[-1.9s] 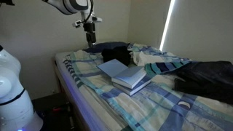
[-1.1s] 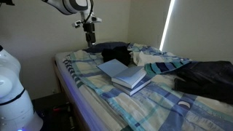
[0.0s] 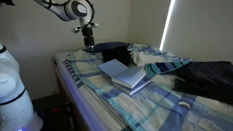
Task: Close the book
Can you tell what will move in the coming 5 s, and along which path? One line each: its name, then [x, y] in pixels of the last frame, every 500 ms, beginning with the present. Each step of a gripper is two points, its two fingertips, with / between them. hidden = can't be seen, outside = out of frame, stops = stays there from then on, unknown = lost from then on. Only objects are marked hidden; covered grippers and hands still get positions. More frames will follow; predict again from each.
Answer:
gripper: [92, 51]/[88, 50] [95, 53]/[91, 53] [98, 58]/[95, 59] [100, 61]/[99, 61] [103, 60]/[102, 60] [103, 61]/[102, 61] [102, 61]/[102, 61] [102, 61]/[102, 61] [102, 61]/[102, 61] [103, 62]/[103, 62] [107, 65]/[107, 65]

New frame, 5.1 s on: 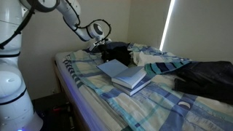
blue hardcover book: [123, 74] [125, 74] [126, 74] [126, 73] [127, 73] [128, 73] [129, 73] [130, 75] [131, 77] [131, 79] [131, 79]
gripper: [108, 65]/[108, 65] [111, 63]/[111, 63] [113, 63]/[113, 63] [114, 61]/[114, 61] [118, 58]/[118, 58] [122, 57]/[122, 57] [126, 57]/[126, 57] [128, 64]/[128, 64] [128, 66]/[128, 66] [122, 65]/[122, 65] [117, 62]/[117, 62]

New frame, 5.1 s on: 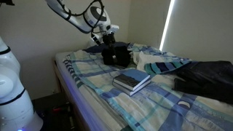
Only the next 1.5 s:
gripper: [116, 62]/[116, 62] [110, 63]/[110, 63] [109, 63]/[109, 63] [105, 60]/[105, 60]

